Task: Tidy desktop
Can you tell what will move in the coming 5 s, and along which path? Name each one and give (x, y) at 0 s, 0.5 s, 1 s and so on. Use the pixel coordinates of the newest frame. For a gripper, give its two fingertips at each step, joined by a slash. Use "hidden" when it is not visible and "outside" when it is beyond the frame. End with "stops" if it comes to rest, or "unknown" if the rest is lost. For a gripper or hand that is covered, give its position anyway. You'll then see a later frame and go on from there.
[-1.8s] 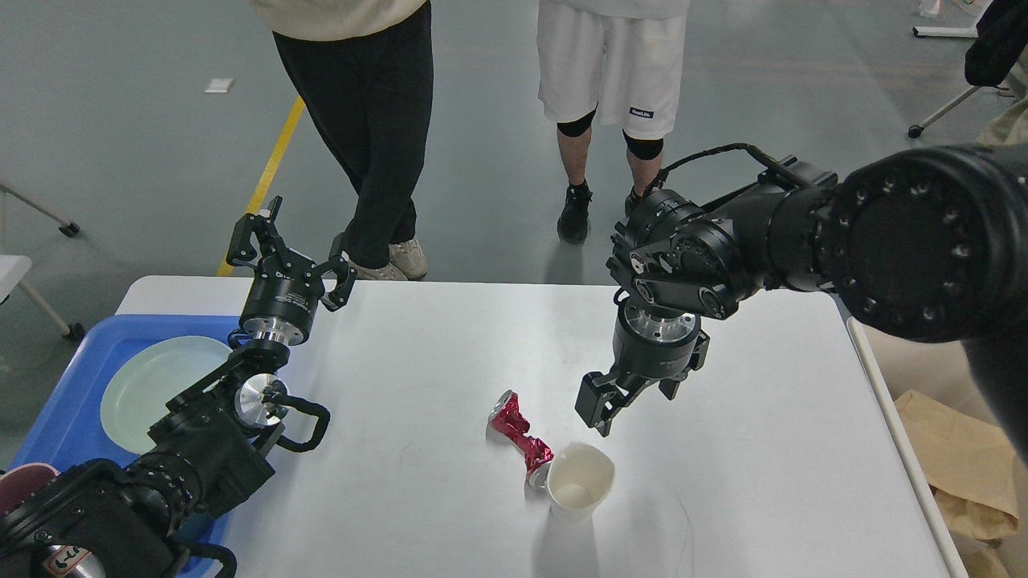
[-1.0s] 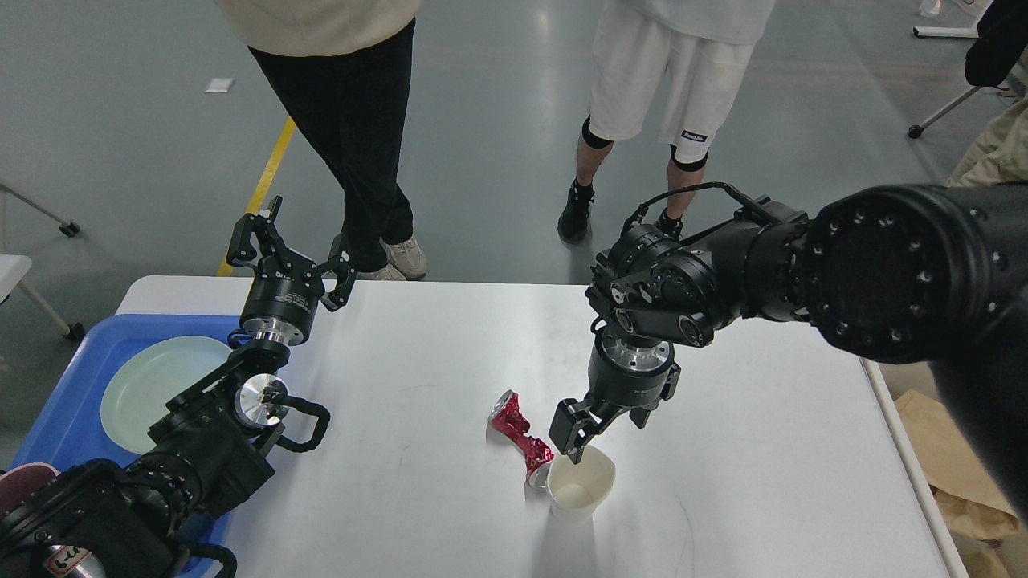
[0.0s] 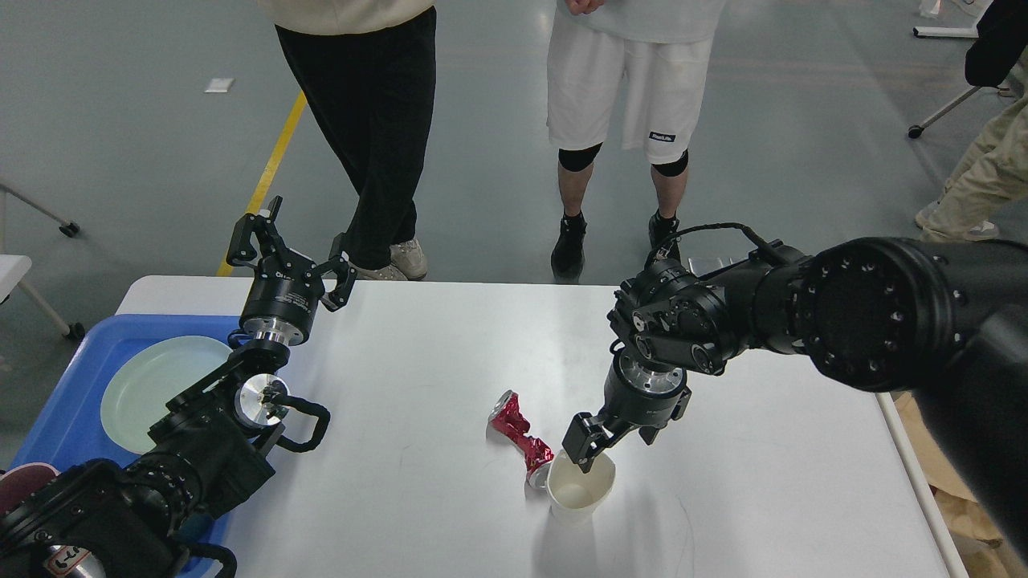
white paper cup: (578, 485) (581, 480) (592, 473) (596, 429) (627, 303) (774, 175) (951, 153) hidden hidden (951, 458) (932, 498)
robot's right gripper: (580, 467)/(638, 441) (602, 469)/(646, 453) (622, 465)/(626, 464) (623, 442)/(623, 442) (630, 314)/(630, 314) (836, 130)/(836, 130) outside outside outside outside (961, 296)/(1026, 333)

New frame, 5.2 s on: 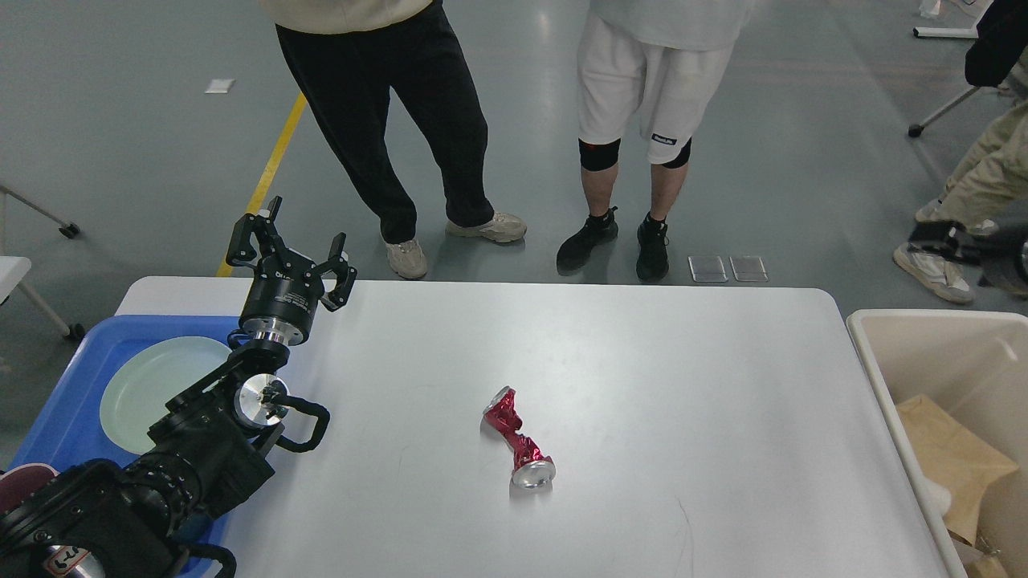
crushed red can: (520, 437) (520, 437) (520, 437) (520, 437) (520, 437) (520, 437) (523, 446) (525, 454) (525, 456) stops
robot's right gripper: (900, 231)/(965, 261) (665, 108)/(736, 91) (540, 225)/(593, 177) (531, 347)/(579, 302) (527, 423)/(575, 386) (519, 445)/(569, 419) (522, 459)/(573, 436) (519, 468)/(570, 446) (507, 491)/(561, 473) (521, 498)/(552, 489) (547, 500)/(547, 500)

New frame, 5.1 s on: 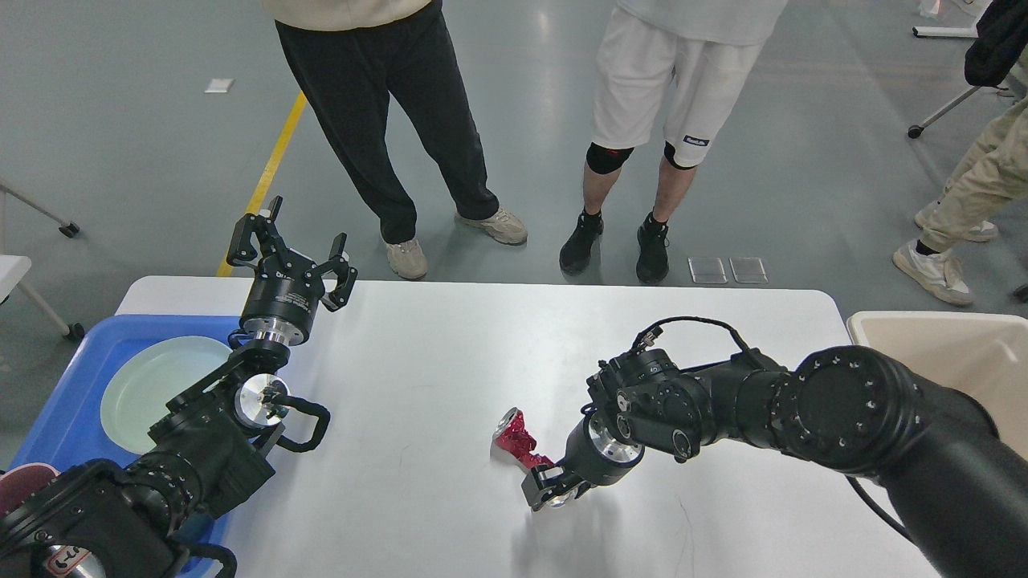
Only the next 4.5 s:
crushed red can: (535, 458) (598, 356) (733, 201) (935, 165) hidden hidden (944, 456) (947, 474) (949, 485) hidden
robot's right gripper: (548, 498)/(548, 498) (581, 422)/(581, 422) (712, 224)/(712, 224) (923, 192)/(923, 192) outside outside (1025, 382)/outside (991, 367)/outside (741, 203)/(777, 242) (595, 138)/(599, 197)

